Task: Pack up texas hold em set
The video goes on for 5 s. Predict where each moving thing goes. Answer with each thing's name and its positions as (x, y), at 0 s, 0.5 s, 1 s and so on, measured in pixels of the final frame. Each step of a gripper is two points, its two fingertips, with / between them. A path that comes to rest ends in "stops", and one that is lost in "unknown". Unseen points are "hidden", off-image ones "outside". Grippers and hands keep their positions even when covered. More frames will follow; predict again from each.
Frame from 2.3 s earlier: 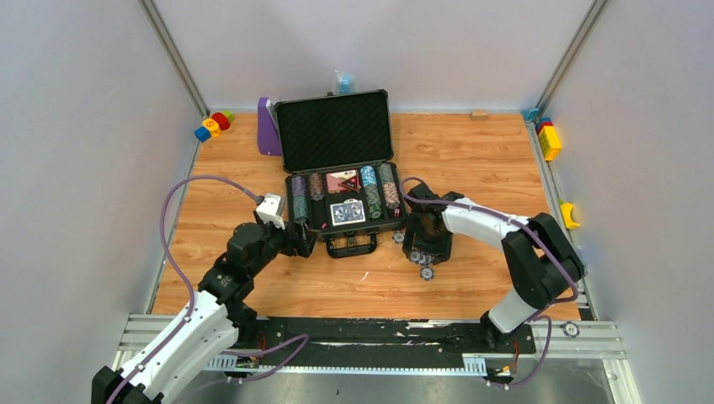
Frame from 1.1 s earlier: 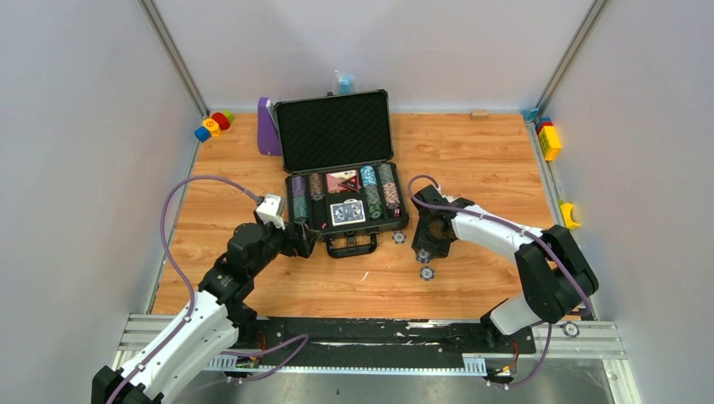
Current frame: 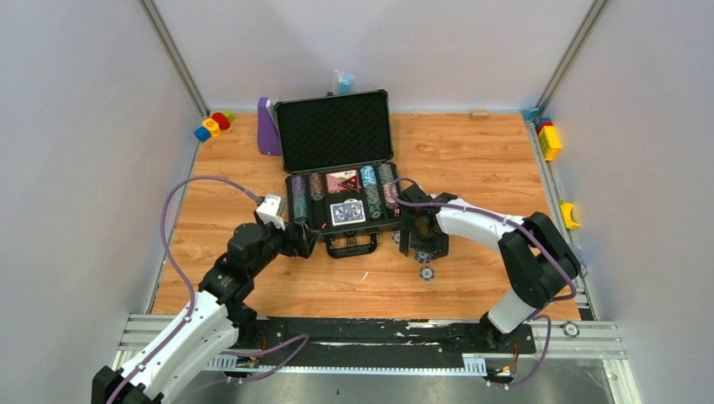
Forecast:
dark and white poker chip: (424, 257) (426, 257) (424, 257) (421, 253) (413, 241) (404, 229) (402, 226) (400, 222) hidden hidden hidden
robot's left gripper: (292, 224)/(320, 232) (292, 224)/(320, 232) (292, 224)/(320, 232) (300, 227)/(326, 234) (344, 233)/(364, 242) (382, 224)/(397, 230) (391, 219)/(403, 223) (399, 220)/(399, 220) (355, 203)/(355, 203) (317, 209)/(317, 209) (320, 203)/(320, 203)
robot's right gripper: (409, 254)/(433, 257) (416, 254)/(435, 256) (419, 255)/(430, 256) (414, 253)/(426, 255) (407, 236)/(419, 240) (398, 223)/(409, 229) (395, 220)/(405, 227) (394, 214)/(407, 223) (419, 196)/(443, 211) (423, 199)/(448, 211) (425, 200)/(450, 212)

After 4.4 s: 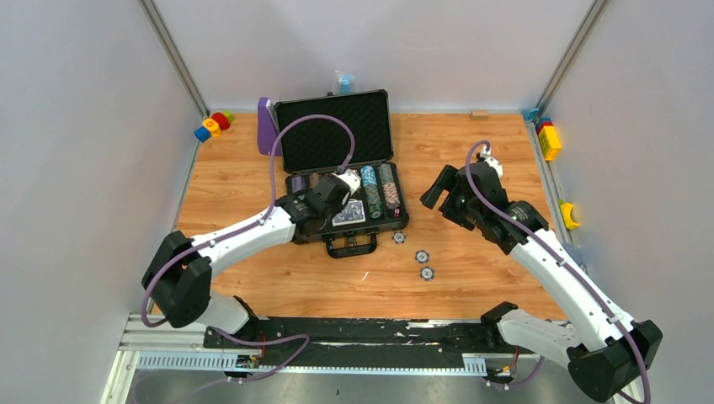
robot's left gripper: (319, 210)/(319, 210) (320, 204)/(320, 204) (323, 198)/(323, 198) (318, 193)/(323, 201) (314, 189)/(322, 199) (304, 191)/(330, 200) (307, 208)/(328, 214) stops

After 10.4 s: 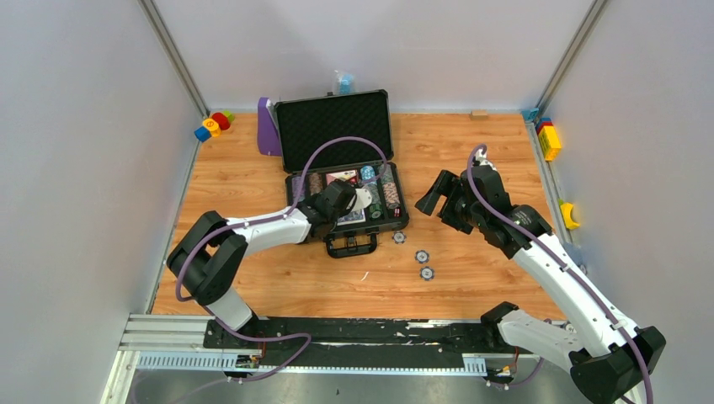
robot's left gripper: (316, 196)/(323, 207) (319, 198)/(323, 204) (317, 189)/(319, 193) (315, 186)/(322, 195) (314, 181)/(325, 196) (308, 174)/(332, 193) (283, 203)/(315, 213) (271, 212)/(304, 219) stops
robot's right gripper: (418, 205)/(442, 216) (418, 205)/(441, 217) (417, 205)/(441, 217) (417, 206)/(440, 217) (412, 212)/(439, 224) (404, 238)/(432, 241) (398, 241)/(424, 242) (398, 238)/(425, 238) (394, 240)/(419, 239) (386, 236)/(408, 233) (392, 236)/(406, 234)

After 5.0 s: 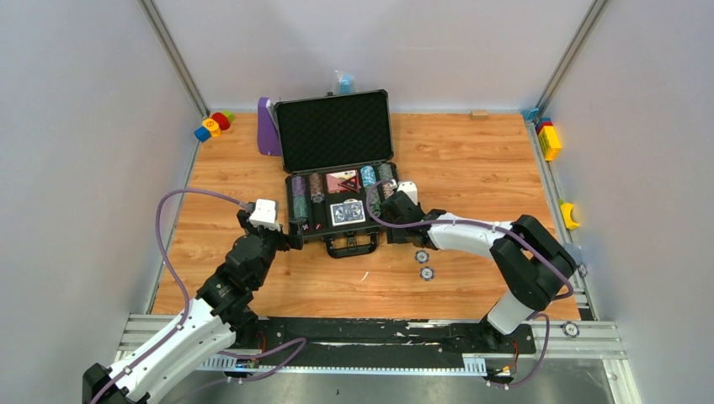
robot's right gripper: (392, 236)/(406, 234) (405, 257)/(421, 257) (403, 253)/(428, 253) (400, 249)/(431, 249) (400, 247)/(432, 248) (393, 247)/(421, 245) (388, 236)/(409, 233) (395, 236)/(408, 234) (410, 246)/(423, 246) (401, 239)/(425, 238) (396, 235)/(414, 233)

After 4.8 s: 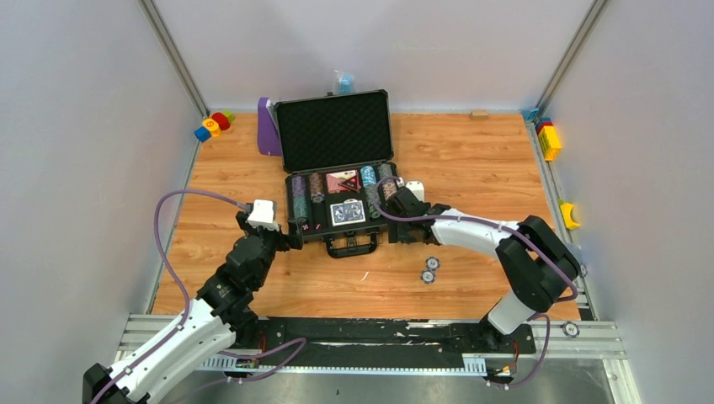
robot's right gripper: (395, 236)/(416, 235) (398, 235)/(412, 234) (405, 241)/(417, 240) (413, 244)/(424, 245) (405, 252)/(426, 252) (397, 252)/(417, 250) (399, 254)/(412, 252) (402, 254)/(413, 253) (402, 252)/(420, 251) (399, 257)/(419, 255) (401, 258)/(413, 256)

